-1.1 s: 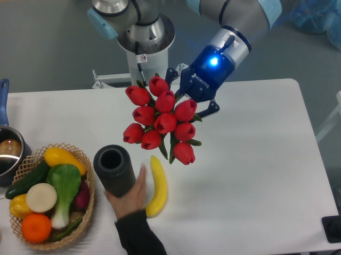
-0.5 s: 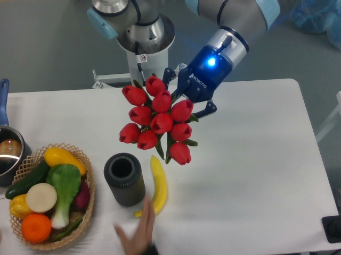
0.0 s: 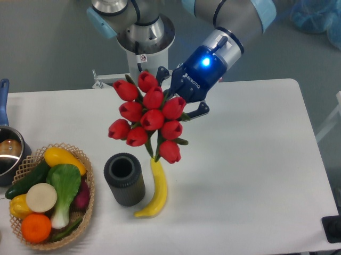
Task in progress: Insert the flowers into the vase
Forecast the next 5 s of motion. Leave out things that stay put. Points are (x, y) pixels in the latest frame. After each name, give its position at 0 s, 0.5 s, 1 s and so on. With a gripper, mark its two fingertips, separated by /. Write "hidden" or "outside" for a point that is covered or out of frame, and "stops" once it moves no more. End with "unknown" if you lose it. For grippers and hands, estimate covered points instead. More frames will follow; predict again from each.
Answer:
red tulip bouquet: (149, 118) (136, 113) (123, 109) (114, 110) (108, 122) (106, 131) (105, 136) (106, 138) (109, 142) (112, 149) (115, 156)
gripper: (159, 128)/(148, 117) (133, 140)/(123, 129) (127, 139)/(117, 127) (124, 140)/(115, 127) (114, 148)/(106, 136) (113, 158)/(105, 145) (112, 161)/(105, 148) (112, 160)/(104, 147) (115, 162)/(108, 150) (118, 166)/(111, 153) (120, 170)/(112, 158)

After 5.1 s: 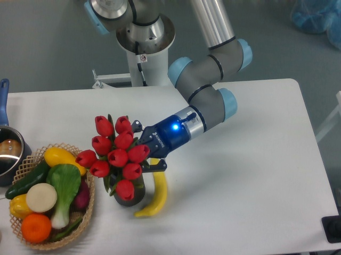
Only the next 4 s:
red tulip bouquet: (116, 157) (117, 163) (118, 165) (112, 166) (113, 166) (116, 169) stops
gripper: (120, 171)/(113, 159) (121, 175)/(114, 163) (122, 177)/(115, 165) (122, 177)/(115, 165) (123, 178)/(115, 166) (127, 181)/(115, 162) (132, 184)/(115, 156) (141, 182)/(122, 154) (151, 168)/(131, 143)

